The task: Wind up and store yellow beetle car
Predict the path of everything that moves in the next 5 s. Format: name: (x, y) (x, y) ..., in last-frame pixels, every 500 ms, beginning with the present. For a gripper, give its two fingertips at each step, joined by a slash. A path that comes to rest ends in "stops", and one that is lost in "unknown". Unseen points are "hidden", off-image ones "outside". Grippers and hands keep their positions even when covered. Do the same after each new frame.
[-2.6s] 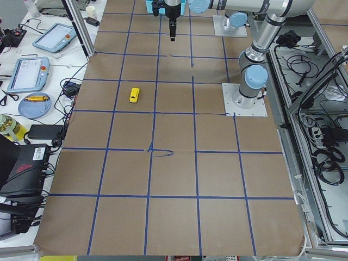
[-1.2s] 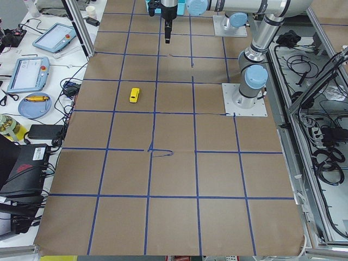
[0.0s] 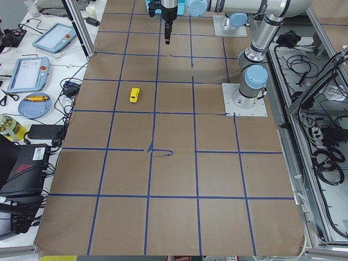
robot's left gripper: (168, 44)/(169, 34) (168, 44)/(169, 34) (168, 44)/(169, 34) (168, 44)/(169, 34) (158, 47)/(165, 37) (147, 60)/(159, 53) (135, 74)/(150, 73) (127, 82)/(140, 84) (127, 88)/(140, 90) (128, 91)/(140, 93) (131, 94)/(141, 95)

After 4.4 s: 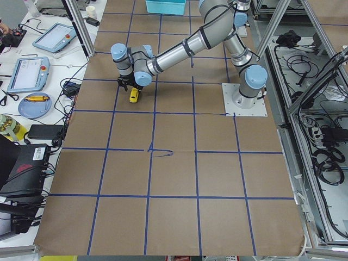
yellow toy beetle car: (134, 95) (134, 95) (134, 95) (134, 95) (134, 96) (133, 96) (133, 97) (133, 100) (134, 102) (134, 105) (134, 107)
robot's left gripper: (128, 91)/(140, 92) (130, 93)/(141, 94) (131, 94)/(141, 95) (132, 95)/(139, 96) (132, 95)/(138, 96) (131, 95)/(138, 95) (132, 97)/(138, 97) (132, 100)/(138, 100) (132, 103)/(138, 103) (132, 105)/(138, 105) (131, 107)/(138, 107)

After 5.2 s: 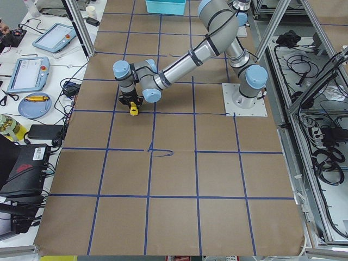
yellow toy beetle car: (134, 108) (133, 109) (133, 109) (133, 111) (134, 111) (135, 103) (137, 96) (141, 69) (145, 38) hidden hidden
robot's left gripper: (131, 108)/(138, 108) (132, 109)/(138, 109) (131, 109)/(138, 110) (131, 110)/(138, 111) (131, 113)/(138, 113) (131, 113)/(138, 114) (127, 112)/(140, 112) (127, 112)/(140, 112) (126, 105)/(140, 104) (127, 82)/(140, 77) (136, 63)/(143, 53)

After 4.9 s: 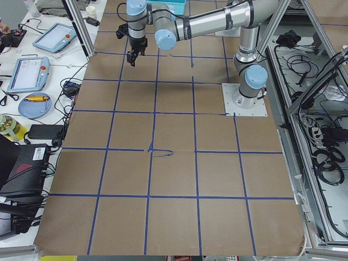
robot's left gripper: (134, 66)/(142, 56) (151, 49)/(156, 37) (159, 42)/(162, 31) (160, 42)/(163, 31) (160, 42)/(163, 31) stops
robot's right gripper: outside outside (159, 3)/outside (156, 5)/(146, 1) (154, 10)/(144, 7) (153, 14)/(143, 11) (153, 16)/(144, 14) (152, 17)/(145, 15) (150, 15)/(145, 14) (148, 14)/(143, 13) outside

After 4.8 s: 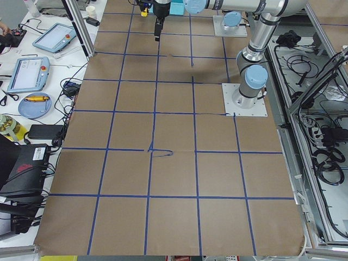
robot's right gripper: (149, 8)/(144, 7) outside outside outside outside outside outside outside outside outside outside

